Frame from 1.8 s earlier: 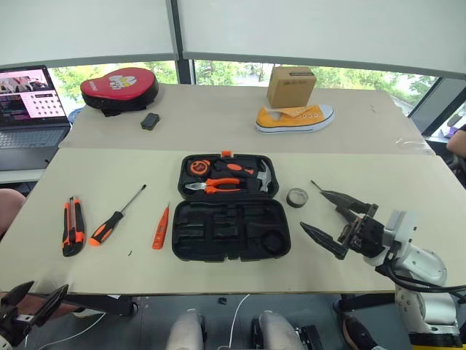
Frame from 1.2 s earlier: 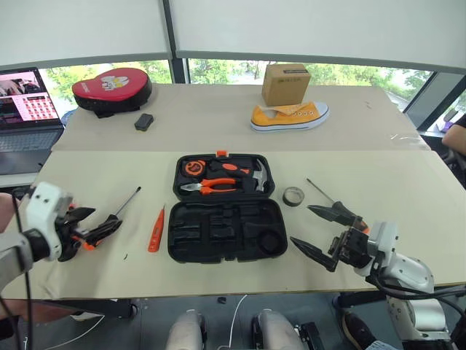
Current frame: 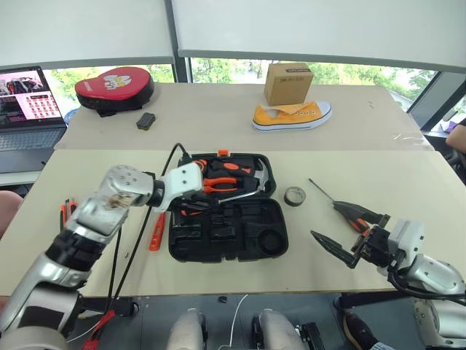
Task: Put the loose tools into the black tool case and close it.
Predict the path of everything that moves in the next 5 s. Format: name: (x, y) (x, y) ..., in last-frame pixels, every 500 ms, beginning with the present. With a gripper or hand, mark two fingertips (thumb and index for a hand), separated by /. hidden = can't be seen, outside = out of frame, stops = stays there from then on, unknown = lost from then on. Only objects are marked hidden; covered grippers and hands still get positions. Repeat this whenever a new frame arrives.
black and orange screwdriver: (215, 203) (221, 208) (223, 209) (223, 211) (219, 212) stops
black and orange screwdriver: (344, 210) (347, 211) (348, 211) (348, 213) (344, 212) (341, 208) (342, 207) (287, 212) (242, 217) stops
left gripper: (214, 202)/(213, 206) (222, 207)/(221, 214) (226, 197)/(225, 201) (227, 204)/(226, 207) (188, 209)/(197, 234) (180, 216)/(190, 251) (196, 215)/(205, 253) (178, 220)/(190, 253) (165, 222)/(180, 254) stops
right gripper: (332, 202)/(310, 230) (333, 208)/(310, 235) (328, 209)/(305, 237) (328, 212)/(305, 239) (392, 253)/(363, 268) (386, 238)/(365, 249) (351, 211)/(347, 217) (295, 211)/(292, 219) (249, 211)/(248, 219) (256, 190)/(256, 195) (237, 213)/(237, 217)
human hand: outside (34, 295)/(33, 301) (32, 294)/(38, 301) (34, 294)/(41, 302) (28, 300)/(31, 306) (22, 304)/(26, 310) (31, 306)/(39, 311) (25, 304)/(30, 310) (20, 303)/(23, 310) stops

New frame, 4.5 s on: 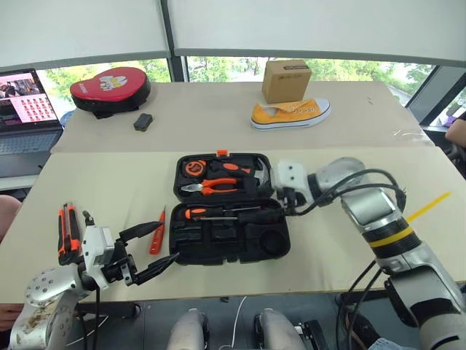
orange voltage tester pen: (158, 233) (158, 232) (157, 233) (158, 231) (156, 233) (157, 232) (165, 227) (194, 229) (208, 229) stops
left gripper: (164, 222)/(180, 253) (162, 225)/(178, 254) (114, 228)/(138, 252) (19, 275)/(53, 276) (69, 224)/(104, 225) (138, 230)/(161, 237) (160, 231)/(166, 235) (186, 228)/(190, 236) (198, 225)/(201, 235) (196, 225)/(199, 235) (207, 216)/(208, 222)
right gripper: (256, 190)/(256, 195) (237, 213)/(237, 217) (238, 211)/(238, 217) (290, 205)/(283, 234) (294, 192)/(286, 229) (291, 195)/(284, 233) (292, 196)/(284, 235) (300, 201)/(291, 241) (303, 203)/(293, 242) (303, 201)/(293, 239) (302, 201)/(292, 239)
human hand: (20, 306)/(22, 312) (20, 306)/(22, 313) outside outside (25, 311)/(31, 316) outside (15, 302)/(17, 309) outside outside outside (28, 300)/(29, 307)

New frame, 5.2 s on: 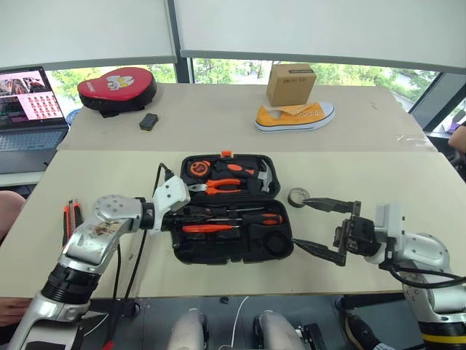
orange and black utility knife: (74, 230) (73, 231) (72, 232) (72, 233) (72, 232) (70, 233) (68, 235) (79, 227) (177, 228) (194, 236) (211, 244)
left gripper: (211, 213)/(211, 217) (211, 222)/(211, 225) (210, 227)/(209, 231) (156, 238)/(168, 245) (54, 262)/(88, 272) (31, 269)/(67, 266) (33, 261)/(63, 252) (77, 228)/(93, 228) (169, 225)/(177, 243) (183, 230)/(188, 249) (198, 236)/(199, 254)
right gripper: (301, 201)/(291, 238) (300, 202)/(290, 239) (299, 205)/(289, 241) (302, 208)/(292, 244) (305, 208)/(297, 245) (299, 202)/(291, 240) (292, 199)/(283, 237) (287, 199)/(278, 237) (303, 217)/(297, 257) (307, 219)/(300, 258) (311, 220)/(302, 259)
human hand: (28, 300)/(29, 307) (31, 301)/(34, 308) (31, 303)/(33, 309) (31, 304)/(33, 311) outside outside outside outside outside outside (16, 304)/(17, 311)

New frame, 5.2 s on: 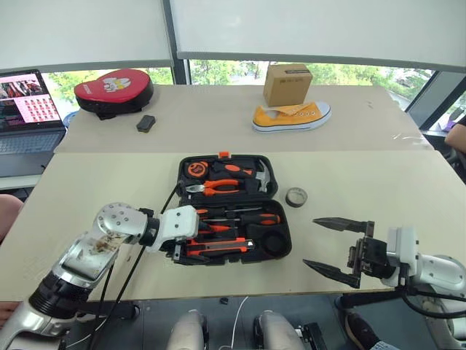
roll of black tape: (296, 197) (298, 198) (297, 199) (294, 198) (292, 196) (296, 202) (280, 225) (278, 236) (278, 240) (275, 239) (282, 244)
left gripper: (204, 238)/(204, 257) (212, 240)/(213, 247) (223, 245)/(222, 250) (198, 210)/(204, 226) (177, 195)/(187, 226) (187, 202)/(195, 236) (197, 215)/(201, 254) (199, 215)/(202, 255) (168, 200)/(178, 222) (164, 199)/(164, 202) (187, 205)/(187, 208)
right gripper: (312, 220)/(303, 260) (311, 219)/(300, 258) (310, 219)/(299, 257) (349, 229)/(329, 256) (326, 193)/(315, 220) (291, 202)/(288, 219) (278, 226)/(274, 241) (277, 236)/(274, 250) (283, 209)/(285, 232) (288, 201)/(288, 204) (281, 203)/(281, 206)
human hand: (16, 304)/(17, 311) (30, 301)/(34, 307) (34, 301)/(40, 310) (33, 306)/(40, 315) (27, 310)/(30, 317) (32, 306)/(38, 312) (31, 303)/(38, 310) (32, 302)/(38, 309) (19, 300)/(22, 307) (24, 304)/(26, 311) (32, 301)/(38, 308)

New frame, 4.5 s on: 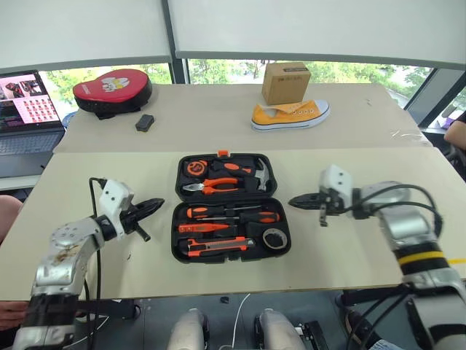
black and orange screwdriver: (219, 211) (226, 214) (238, 219) (235, 219) (234, 219) (235, 217) (234, 214) hidden hidden hidden hidden
black and orange screwdriver: (244, 217) (251, 222) (263, 230) (260, 230) (259, 230) (260, 227) (261, 222) hidden hidden hidden hidden
orange voltage tester pen: (205, 227) (212, 231) (222, 236) (219, 236) (218, 236) (219, 232) (221, 233) hidden hidden hidden hidden
orange and black utility knife: (218, 246) (224, 250) (233, 257) (230, 257) (229, 257) (230, 253) (234, 252) (222, 268) hidden hidden hidden
roll of black tape: (275, 239) (282, 244) (294, 257) (291, 257) (290, 257) (290, 253) (294, 245) (283, 267) hidden hidden hidden
black tool case: (229, 209) (236, 212) (249, 218) (245, 218) (244, 218) (245, 214) (245, 200) (238, 245) (241, 249) (240, 241) (235, 215)
left gripper: (164, 199)/(164, 202) (187, 205)/(187, 208) (203, 207)/(203, 211) (202, 187)/(202, 190) (205, 187)/(205, 189) (205, 185)/(205, 189) (188, 182)/(188, 187) (175, 219)/(173, 237) (178, 203)/(178, 210) (188, 200)/(189, 203) (183, 201)/(183, 204)
right gripper: (288, 201)/(288, 204) (281, 203)/(281, 206) (293, 214)/(293, 217) (296, 198)/(296, 202) (287, 194)/(287, 198) (286, 189)/(286, 193) (293, 174)/(293, 178) (304, 225)/(302, 244) (303, 272)/(302, 285) (283, 273)/(283, 276) (278, 224)/(278, 227)
human hand: (24, 304)/(26, 311) (32, 301)/(38, 308) (34, 299)/(40, 306) (27, 302)/(30, 309) (28, 304)/(34, 311) (31, 302)/(37, 310) (29, 304)/(36, 311) (28, 310)/(34, 319) (28, 306)/(32, 314) (31, 305)/(36, 313) (31, 304)/(38, 311)

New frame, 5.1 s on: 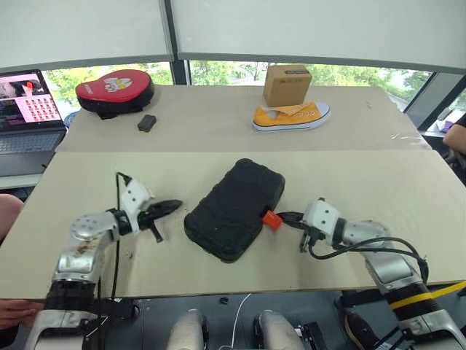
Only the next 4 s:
black tool case: (234, 210) (236, 210) (235, 212) (234, 213) (232, 213) (231, 213) (230, 214) (227, 214) (226, 214)
left gripper: (182, 201)/(182, 204) (243, 201)/(243, 204) (253, 205)/(253, 208) (250, 206)/(250, 209) (249, 206)/(249, 209) (248, 206)/(248, 209) (246, 206)/(246, 209) (231, 207)/(231, 211) (175, 212)/(178, 221)
right gripper: (277, 214)/(277, 217) (287, 232)/(287, 235) (277, 225)/(277, 227) (269, 229)/(269, 232) (266, 236)/(266, 238) (265, 231)/(265, 233) (262, 225)/(262, 227) (269, 227)/(268, 230) (306, 239)/(303, 244)
human hand: (31, 303)/(38, 311) (32, 302)/(38, 310) (33, 303)/(38, 313) (31, 306)/(36, 316) (31, 307)/(36, 316) (29, 309)/(35, 318) (27, 311)/(33, 321) (26, 314)/(32, 324) outside

